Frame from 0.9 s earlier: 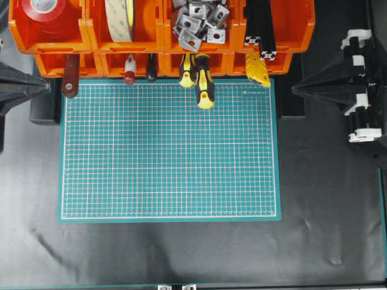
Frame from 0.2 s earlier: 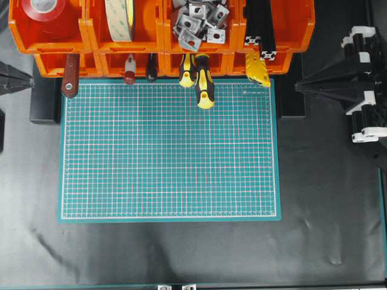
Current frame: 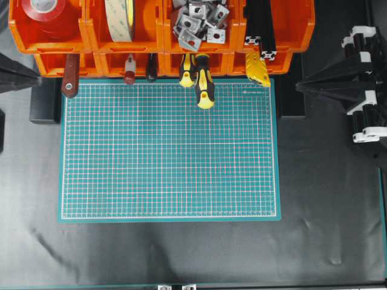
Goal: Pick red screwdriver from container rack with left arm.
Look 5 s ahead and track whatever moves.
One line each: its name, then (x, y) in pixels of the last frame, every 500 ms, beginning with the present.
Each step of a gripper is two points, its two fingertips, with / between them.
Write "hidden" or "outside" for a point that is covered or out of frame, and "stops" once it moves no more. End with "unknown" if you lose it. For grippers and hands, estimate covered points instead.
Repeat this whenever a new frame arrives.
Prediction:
red screwdriver: (131, 52) (131, 52) (131, 52) (131, 52) (131, 52) (131, 52) (131, 52) (131, 52) (131, 52) (132, 54) (135, 69)
robot's left gripper: (41, 73)/(40, 78) (80, 102)/(79, 108) (91, 99)/(92, 104) (112, 107)/(113, 111) (127, 98)/(128, 102) (134, 91)/(135, 95) (131, 69)/(142, 108) (130, 58)/(140, 96) (128, 55)/(138, 93) (131, 67)/(135, 82) (137, 88)/(140, 102)
robot's right gripper: (303, 90)/(302, 83) (306, 94)/(305, 87) (308, 96)/(307, 89) (310, 99)/(310, 92) (313, 102)/(312, 95) (322, 104)/(321, 97) (325, 103)/(324, 97) stops

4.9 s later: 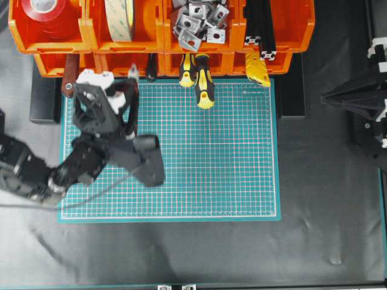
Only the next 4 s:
red screwdriver: (135, 63) (137, 103) (140, 145) (152, 174) (174, 158) (181, 152) (180, 155) (177, 160) (177, 160)
robot's left gripper: (136, 80)/(139, 94) (130, 131)/(133, 144) (125, 186)/(127, 197) (139, 220)/(137, 229) (162, 179)/(157, 189) (171, 171)/(167, 181) (176, 164)/(165, 188) (175, 164)/(168, 201) (123, 122)/(126, 177)
robot's right gripper: (327, 104)/(326, 97) (330, 103)/(329, 96) (331, 103)/(331, 97) (347, 88)/(346, 81) (348, 84)/(347, 79) (351, 82)/(351, 77) (353, 81)/(353, 76) (358, 81)/(357, 75) (361, 78)/(360, 72)

